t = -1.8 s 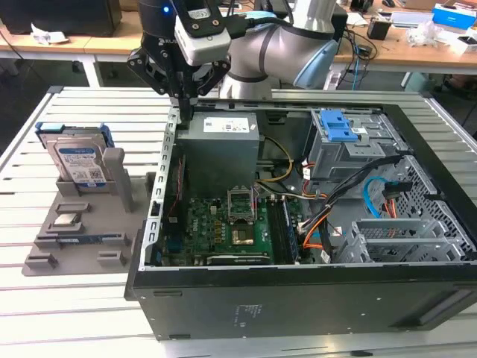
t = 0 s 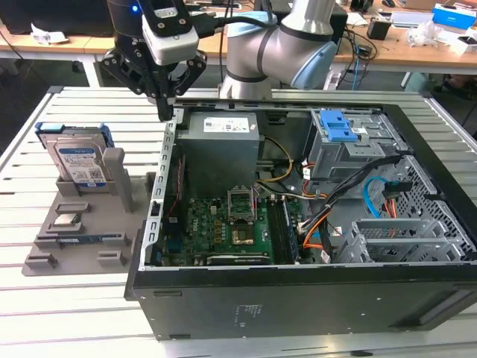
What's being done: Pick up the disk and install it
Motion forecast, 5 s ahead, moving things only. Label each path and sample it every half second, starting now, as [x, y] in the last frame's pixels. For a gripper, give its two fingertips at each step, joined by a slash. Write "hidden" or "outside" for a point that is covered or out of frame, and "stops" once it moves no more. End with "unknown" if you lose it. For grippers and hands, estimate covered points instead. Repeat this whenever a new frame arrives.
black two-finger gripper: [163, 119]/[168, 119] [158, 119]/[163, 119] [154, 119]/[160, 119] [151, 119]/[156, 119] [147, 119]/[152, 119] [144, 119]/[149, 119] [140, 119]/[145, 119] [134, 119]/[139, 119] [128, 119]/[133, 119] [121, 119]/[126, 119] [115, 119]/[120, 119]

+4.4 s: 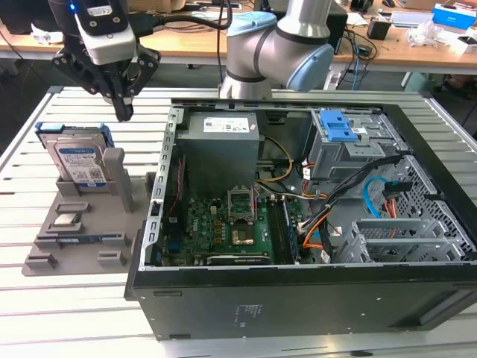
black two-finger gripper: [122, 119]/[127, 119] [116, 119]/[121, 119] [110, 120]/[115, 119] [102, 120]/[107, 119] [95, 120]/[100, 119] [88, 120]/[93, 119] [82, 120]/[87, 119] [76, 120]/[82, 119] [71, 120]/[76, 119] [64, 120]/[70, 119] [58, 120]/[63, 119]

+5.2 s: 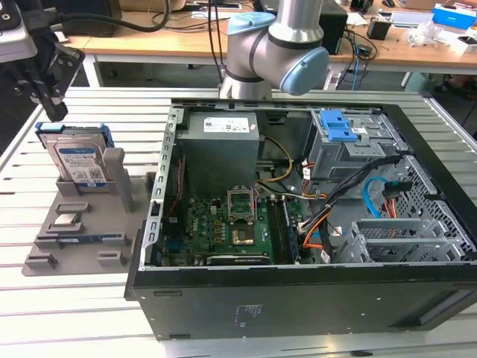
black two-finger gripper: [55, 120]/[60, 119] [48, 120]/[53, 119] [41, 120]/[46, 119] [34, 120]/[40, 119] [27, 120]/[33, 119] [21, 120]/[26, 119] [15, 120]/[20, 119] [9, 120]/[14, 119] [4, 120]/[10, 119] [1, 120]/[5, 119] [0, 120]/[3, 119]

